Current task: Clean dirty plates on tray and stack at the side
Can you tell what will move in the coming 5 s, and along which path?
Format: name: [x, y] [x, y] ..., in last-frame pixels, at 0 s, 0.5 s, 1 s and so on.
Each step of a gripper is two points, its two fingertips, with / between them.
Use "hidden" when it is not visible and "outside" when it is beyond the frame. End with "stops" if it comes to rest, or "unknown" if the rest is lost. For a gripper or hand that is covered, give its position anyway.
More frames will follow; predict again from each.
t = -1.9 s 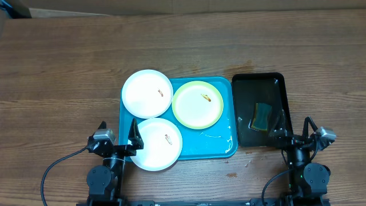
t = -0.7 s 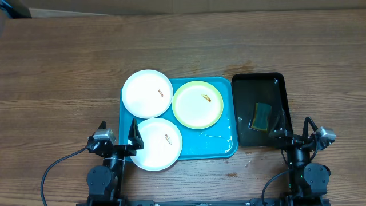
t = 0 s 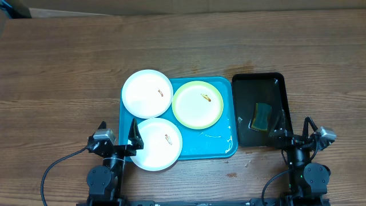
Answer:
robot's left gripper: [106, 122]/[134, 120] [106, 122]/[134, 120] [105, 120]/[134, 118] [98, 117]/[131, 115] [119, 114]/[140, 111] [156, 109]/[173, 106] [166, 112]/[187, 108] [167, 110]/[187, 106] [171, 115]/[187, 113] stops
robot's right gripper: [281, 112]/[306, 118] [281, 112]/[306, 118] [277, 112]/[302, 116] [287, 97]/[317, 104] [278, 79]/[300, 85] [254, 101]/[278, 106] [249, 104]/[275, 109] [247, 110]/[275, 115] [250, 110]/[277, 116] [248, 109]/[271, 115] [249, 116]/[274, 122]

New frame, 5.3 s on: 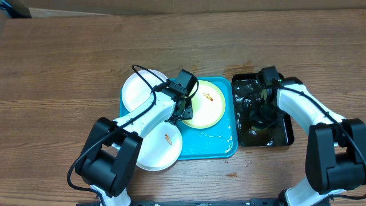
yellow-green plate: [200, 105] [202, 106] [204, 111] [202, 112] [198, 110] [198, 110] [198, 110] [198, 110] [198, 111] [198, 109] [194, 99]
green and yellow sponge: [260, 118] [259, 119] [261, 119] [263, 115] [255, 108] [232, 105] [214, 107] [212, 107] [214, 100] [258, 105] [264, 111]
robot's left gripper: [173, 115]/[186, 114] [178, 115]/[180, 114] [179, 114]/[179, 114] [174, 112]/[174, 112] [173, 112]/[173, 112] [173, 112]/[173, 112] [173, 112]/[173, 112] [173, 112]/[173, 112] [173, 112]/[173, 112] [173, 110]/[173, 110] [169, 97]/[169, 97]
robot's right gripper: [258, 125]/[263, 126] [250, 117]/[269, 121] [262, 121]/[262, 121] [265, 111]/[265, 111] [259, 106]/[259, 106] [223, 99]/[223, 99] [215, 104]/[215, 104] [205, 107]/[206, 107] [214, 98]/[214, 98] [266, 101]/[266, 101] [252, 111]/[271, 119]

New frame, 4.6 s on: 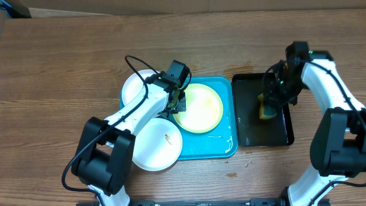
yellow-green plate: [197, 108] [193, 97] [221, 80] [244, 65] [256, 51] [231, 59] [152, 68] [81, 82] [78, 93] stops
robot's left gripper: [172, 108]/[172, 108] [169, 94]/[169, 94] [195, 73]/[195, 73] [226, 66]/[226, 66] [237, 53]/[238, 53] [223, 62]/[223, 62] [116, 62]/[116, 61] [56, 97]/[56, 97] [62, 105]/[79, 86] [124, 104]/[147, 98] [118, 102]/[140, 96]
robot's right gripper: [265, 104]/[265, 105] [253, 106]/[273, 114] [284, 76]/[306, 92] [305, 78]/[325, 98] [305, 78]/[325, 98] [305, 78]/[325, 98] [305, 78]/[325, 98] [305, 78]/[325, 98] [305, 78]/[325, 98] [305, 78]/[325, 98] [306, 70]/[325, 89]

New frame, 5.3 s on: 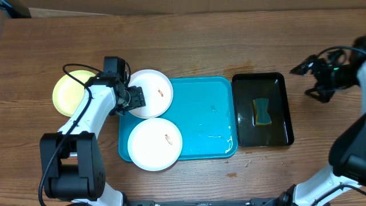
white plate: [155, 144] [155, 144] [155, 144] [155, 144] [155, 144] [156, 145] [169, 157] [177, 137] [181, 131] stops
robot's left gripper: [122, 107]/[142, 102] [131, 104]/[146, 100] [138, 103]/[154, 99] [144, 109]/[159, 106] [120, 130]/[145, 124] [126, 164]/[148, 154] [145, 166]/[145, 166] [155, 147]/[155, 147] [154, 144]/[166, 139] [147, 139]/[158, 135] [152, 138]/[165, 135]
robot's right gripper: [288, 74]/[303, 93] [254, 98]/[277, 104] [253, 106]/[276, 112] [253, 106]/[277, 113] [253, 106]/[277, 113] [252, 106]/[277, 113] [252, 106]/[277, 113] [252, 107]/[278, 113] [252, 117]/[278, 125] [254, 120]/[273, 126] [252, 107]/[277, 115]

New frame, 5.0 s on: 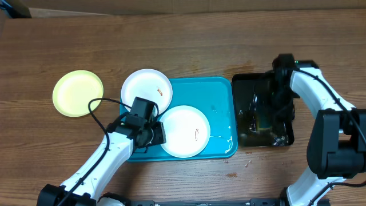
green and yellow sponge: [263, 117] [265, 119] [264, 118] [263, 118] [265, 116] [267, 117] [250, 114] [215, 118] [202, 124] [205, 120] [208, 107]
robot's left gripper: [152, 138]/[164, 135] [153, 138]/[162, 137] [155, 135]/[165, 134] [159, 130]/[164, 129] [162, 133]/[162, 133] [163, 136]/[163, 136] stops
robot's right gripper: [252, 109]/[277, 118] [256, 110]/[270, 115] [265, 122]/[266, 122] [258, 117]/[270, 121] [267, 117]/[267, 117] [268, 117]/[269, 117] [254, 113]/[255, 113] [208, 119]/[208, 119] [209, 122]/[209, 122] [208, 124]/[209, 124] [195, 132]/[195, 132]

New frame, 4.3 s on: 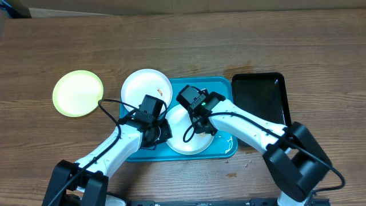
white plate: [189, 129] [189, 129] [189, 129] [187, 127] [184, 103] [189, 83] [180, 75] [106, 77] [58, 86] [78, 92] [77, 92]
green and yellow sponge: [204, 125] [206, 112] [209, 99] [264, 93] [267, 109] [268, 117] stops
robot's left gripper: [165, 136]/[165, 136] [165, 136]/[165, 136] [165, 136]/[165, 136] [162, 134]/[162, 134] [156, 98]/[156, 98] [170, 83]/[170, 83] [173, 80]/[173, 80] [96, 83]/[96, 83] [43, 108]/[44, 108] [58, 112]/[68, 89] [102, 102]/[120, 92]
robot's right gripper: [210, 123]/[210, 122] [201, 129]/[202, 129] [193, 116]/[194, 116] [264, 91]/[264, 91] [267, 114]/[271, 115] [255, 113]/[280, 122] [255, 108]/[279, 118] stops

